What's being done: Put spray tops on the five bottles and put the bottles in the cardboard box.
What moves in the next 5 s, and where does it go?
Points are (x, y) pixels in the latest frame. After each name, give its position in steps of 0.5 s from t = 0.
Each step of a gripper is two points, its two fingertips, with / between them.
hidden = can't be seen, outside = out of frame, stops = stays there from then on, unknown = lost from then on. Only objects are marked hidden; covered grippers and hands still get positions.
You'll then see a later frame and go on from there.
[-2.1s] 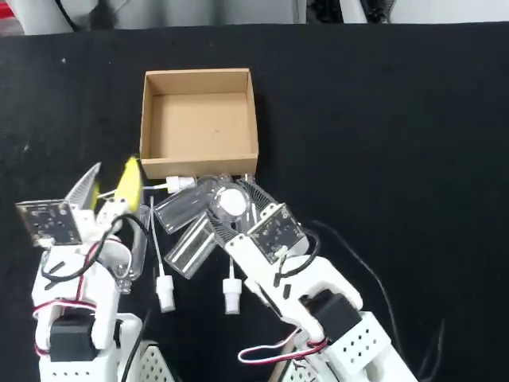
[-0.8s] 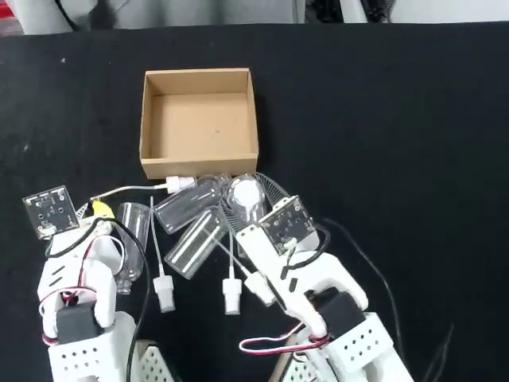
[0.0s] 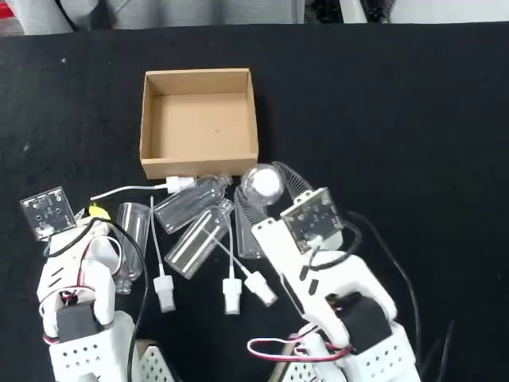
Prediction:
clear bottle with white spray top: (262, 185) (275, 174) (273, 149) (244, 112) (221, 93) (201, 86) (183, 80) (171, 81) (158, 82) stops
right gripper: (238, 188)/(274, 162) (247, 175)/(292, 146) (242, 151)/(286, 121) (219, 118)/(259, 96) (199, 100)/(236, 82) (182, 91)/(215, 76) (166, 84)/(197, 72) (154, 87)/(185, 74) (142, 91)/(173, 77) stops

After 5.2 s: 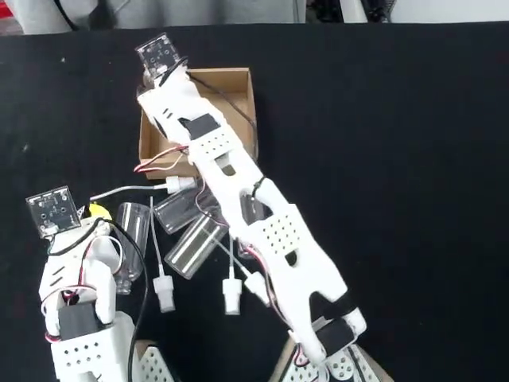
right gripper: (139, 89)/(171, 80) (145, 96)/(175, 83) (146, 95)/(177, 84) (151, 98)/(180, 86) (158, 103)/(184, 90) (162, 107)/(188, 94) (162, 107)/(189, 95) (162, 106)/(190, 93) (164, 102)/(193, 89) (175, 106)/(204, 93) (192, 131)/(220, 117)

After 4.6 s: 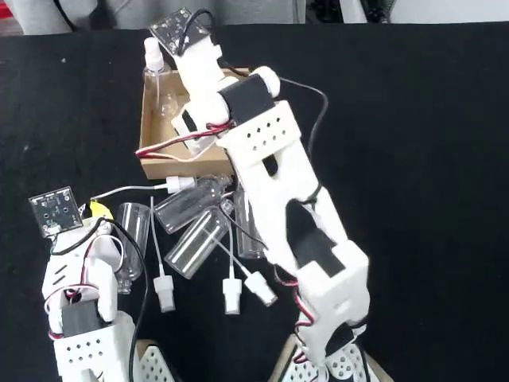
right gripper: (178, 107)/(207, 94) (196, 137)/(224, 123) (216, 166)/(243, 153) (228, 176)/(257, 166) (228, 186)/(258, 177) (228, 196)/(260, 187) (229, 204)/(263, 195) (229, 208)/(265, 200) (231, 214)/(265, 201) (234, 219)/(265, 203) (235, 221)/(266, 204)

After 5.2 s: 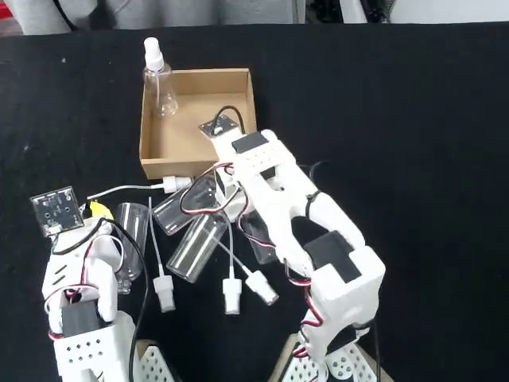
clear plastic bottle: (258, 226) (258, 226) (259, 225) (262, 223) (266, 212) (281, 193) (289, 185) stops
clear plastic bottle: (130, 246) (130, 246) (130, 246) (130, 246) (130, 246) (130, 246) (130, 246) (130, 246) (128, 246) (120, 244) (120, 244)
left gripper: (87, 204)/(92, 201) (87, 204)/(92, 201) (87, 204)/(92, 201) (87, 204)/(92, 201) (87, 204)/(92, 201) (86, 206)/(103, 199) (87, 206)/(113, 198) (103, 210)/(129, 205) (131, 233)/(155, 233) (145, 252)/(168, 256) (146, 265)/(169, 268)
right gripper: (235, 223)/(266, 205) (238, 224)/(267, 207) (240, 225)/(269, 209) (243, 226)/(273, 209) (247, 214)/(279, 200) (259, 186)/(295, 178) (266, 172)/(304, 166) stops

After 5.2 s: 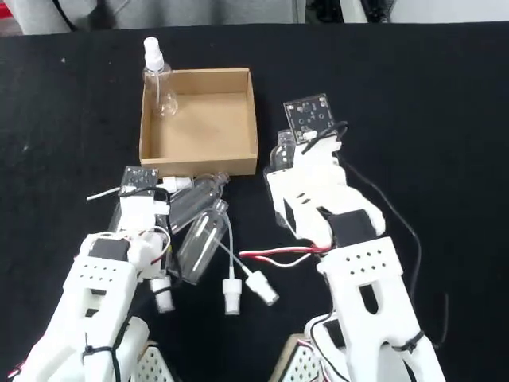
clear plastic bottle: (119, 244) (118, 243) (118, 243) (115, 242) (100, 239) (91, 238) (98, 243) (105, 247) (108, 250) stops
white spray top with tube: (158, 271) (147, 275) (145, 273) (135, 259) (107, 249) (77, 257) (53, 277) (37, 295) (30, 309) (28, 314) (28, 314)
left gripper: (146, 270)/(169, 273) (145, 273)/(154, 275) (142, 270)/(152, 271) (131, 255)/(140, 255) (102, 247)/(111, 244) (72, 258)/(80, 252) (48, 279)/(54, 271) (33, 299)/(35, 290) (26, 314)/(25, 304) (24, 318)/(22, 308) (26, 318)/(25, 308)

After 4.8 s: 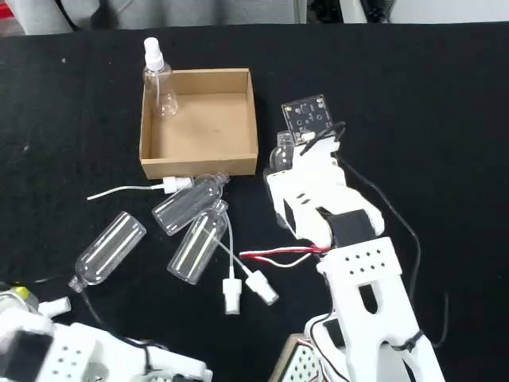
white spray top with tube: (28, 314) (28, 314) (30, 312) (31, 312) (31, 311) (32, 311) (32, 311) (33, 309) (33, 307) (38, 290) (35, 255)
left gripper: (25, 318)/(23, 308) (29, 318)/(27, 308) (45, 313)/(47, 304) (55, 311)/(58, 303) (59, 309)/(63, 301) (58, 308)/(63, 300) (59, 309)/(64, 301) (56, 306)/(61, 299) (52, 302)/(58, 296) (52, 280)/(60, 287) (50, 244)/(59, 251)

